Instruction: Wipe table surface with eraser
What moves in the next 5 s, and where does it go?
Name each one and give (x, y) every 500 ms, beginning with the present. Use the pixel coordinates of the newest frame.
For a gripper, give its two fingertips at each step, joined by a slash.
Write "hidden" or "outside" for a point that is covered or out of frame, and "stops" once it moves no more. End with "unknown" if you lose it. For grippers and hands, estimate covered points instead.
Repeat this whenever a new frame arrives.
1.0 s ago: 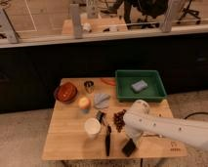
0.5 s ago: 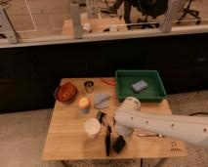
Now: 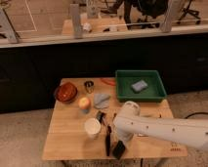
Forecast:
black eraser: (119, 149) (127, 151) (129, 146) (124, 145) (123, 149) (127, 150) (130, 146) (122, 143) (115, 147) (120, 146) (125, 144)
robot's right gripper: (120, 143)/(118, 142) (130, 146)/(129, 145) (131, 139)/(130, 138) (125, 139)/(124, 138) (123, 144)/(121, 143) (130, 145)/(129, 144) (133, 141)/(132, 140) (123, 137)/(122, 136) (117, 141)/(115, 140) (123, 148)/(122, 147) (131, 142)/(130, 141)

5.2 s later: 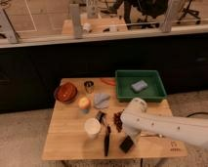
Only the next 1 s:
black eraser: (127, 144) (122, 148) (116, 152)
robot's right gripper: (129, 139)/(128, 138) (118, 137)/(117, 136) (118, 145)/(116, 144)

